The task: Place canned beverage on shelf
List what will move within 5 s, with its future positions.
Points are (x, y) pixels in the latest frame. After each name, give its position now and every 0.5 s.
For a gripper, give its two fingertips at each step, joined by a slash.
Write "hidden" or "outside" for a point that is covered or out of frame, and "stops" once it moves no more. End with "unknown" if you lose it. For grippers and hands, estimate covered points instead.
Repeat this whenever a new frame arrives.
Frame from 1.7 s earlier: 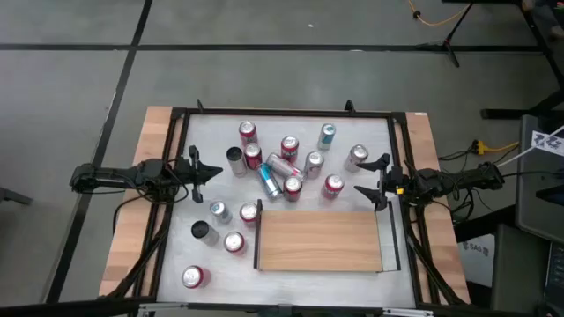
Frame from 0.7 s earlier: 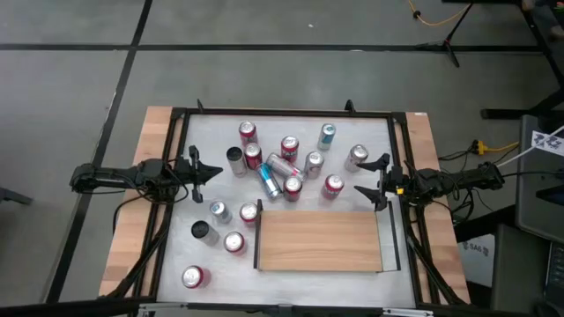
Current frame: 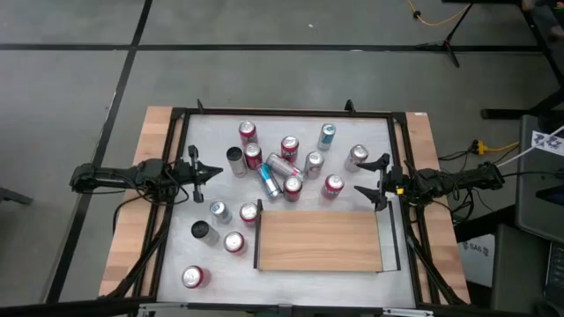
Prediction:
robot's left gripper: (224, 170)/(224, 170) (223, 169)/(223, 169) (220, 163)/(221, 167) (216, 149)/(219, 162) (215, 141)/(219, 154) (230, 129)/(241, 141) (241, 129)/(255, 139) (234, 140)/(248, 148) (228, 149)/(242, 156) stops

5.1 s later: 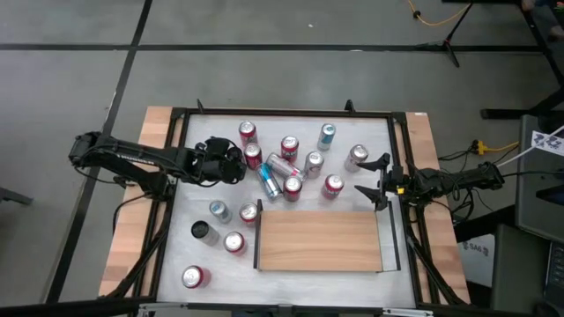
silver can with black top: hidden hidden hidden hidden hidden hidden hidden hidden (271, 157) (289, 194) (292, 209)
robot's left gripper: (228, 150)/(243, 157) (232, 153)/(245, 161) (228, 147)/(242, 155) (229, 148)/(244, 155) (229, 152)/(243, 160) (232, 154)/(246, 163) (233, 154)/(244, 161) (240, 147)/(250, 156) (267, 142)/(272, 156) (294, 185)/(295, 200) (294, 199)/(294, 214)
robot's right gripper: (355, 185)/(357, 165) (355, 185)/(357, 165) (355, 185)/(357, 165) (355, 185)/(357, 165) (355, 185)/(357, 165) (355, 185)/(357, 165) (355, 185)/(357, 165) (358, 181)/(360, 162) (364, 176)/(365, 157) (367, 172)/(367, 152) (348, 174)/(351, 153)

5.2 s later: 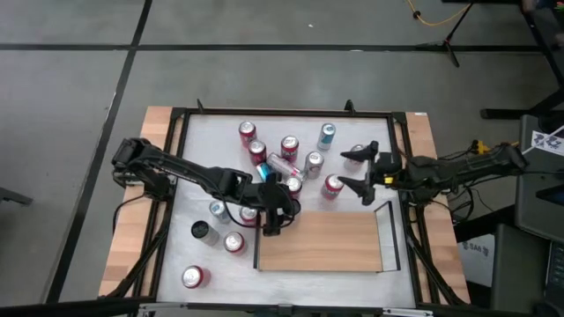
silver can with black top: (292, 212) (293, 215) (293, 215) (293, 215) (293, 215) (293, 215) (293, 215) (293, 215) (306, 220) (335, 234) (363, 252)
robot's left gripper: (294, 202)/(294, 217) (295, 203)/(294, 220) (295, 202)/(294, 222) (292, 197)/(291, 222) (276, 187)/(275, 212) (271, 183)/(271, 209) stops
robot's right gripper: (337, 177)/(340, 155) (319, 187)/(323, 165) (314, 191)/(318, 169) (311, 203)/(309, 180) (290, 216)/(289, 192) (290, 221)/(287, 197) (290, 224)/(287, 200) (288, 222)/(286, 203) (302, 224)/(300, 208) (336, 246)/(335, 228) (375, 269)/(372, 250)

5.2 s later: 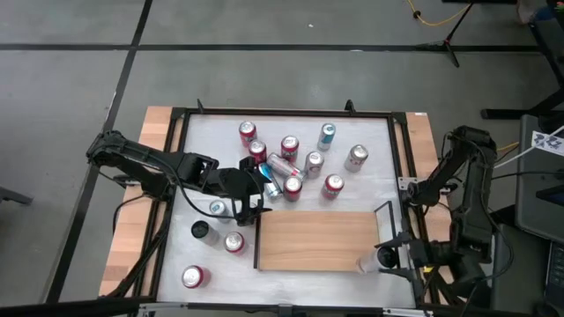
robot's left gripper: (272, 183)/(272, 209) (272, 183)/(272, 209) (272, 183)/(272, 209) (272, 183)/(272, 209) (272, 183)/(272, 209) (272, 183)/(272, 209) (272, 183)/(272, 209) (272, 183)/(272, 209) (272, 183)/(272, 209) (270, 182)/(271, 208) (245, 194)/(248, 215)
robot's right gripper: (379, 267)/(376, 248) (378, 265)/(376, 247) (375, 268)/(374, 250) (376, 270)/(374, 251) (377, 270)/(375, 250) (377, 270)/(375, 250) (377, 269)/(375, 249) (377, 269)/(375, 249) (378, 272)/(375, 245) (379, 274)/(376, 245) (384, 264)/(382, 233)

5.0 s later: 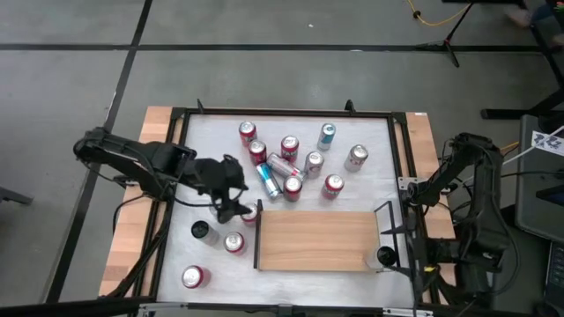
silver can with black top: (205, 233) (205, 233) (205, 233) (205, 233) (205, 233) (205, 233) (205, 233) (205, 234) (205, 234) (226, 215) (271, 206)
robot's left gripper: (248, 192)/(251, 213) (215, 220)/(219, 242) (195, 227)/(203, 250) (193, 222)/(204, 243) (195, 219)/(206, 241) (196, 221)/(207, 242) (194, 220)/(206, 238) (197, 226)/(205, 238) (196, 223)/(204, 235) (215, 200)/(221, 212) (276, 190)/(279, 205)
robot's right gripper: (384, 265)/(382, 235) (370, 249)/(372, 220) (348, 248)/(348, 219) (344, 249)/(341, 220) stops

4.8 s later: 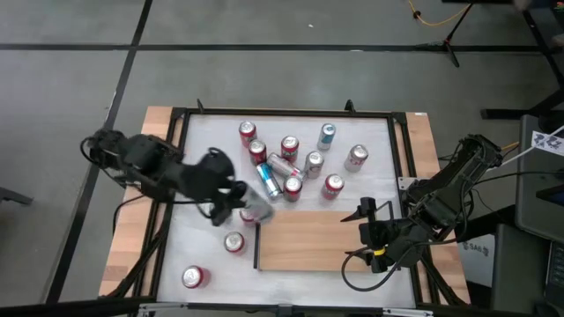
silver can with black top: (252, 202) (300, 212) (300, 231) (300, 231) (300, 231) (300, 231) (300, 231) (300, 231) (300, 231) (303, 231) (319, 232)
slim blue and silver can: (269, 180) hidden (269, 180) (269, 180) (269, 180) (268, 181) (266, 182) (260, 185) (253, 187) stops
robot's left gripper: (244, 188)/(249, 202) (293, 199)/(295, 214) (296, 219)/(297, 233) (296, 216)/(298, 237) (295, 220)/(297, 241) (281, 216)/(281, 238) (275, 214)/(275, 237) stops
robot's right gripper: (345, 251)/(341, 221) (345, 251)/(341, 221) (345, 251)/(341, 221) (345, 251)/(341, 221) (344, 251)/(341, 221) (332, 249)/(332, 218) (298, 243)/(303, 216) (292, 241)/(298, 215) (291, 240)/(297, 215) (293, 236)/(297, 220) (325, 236)/(328, 219)

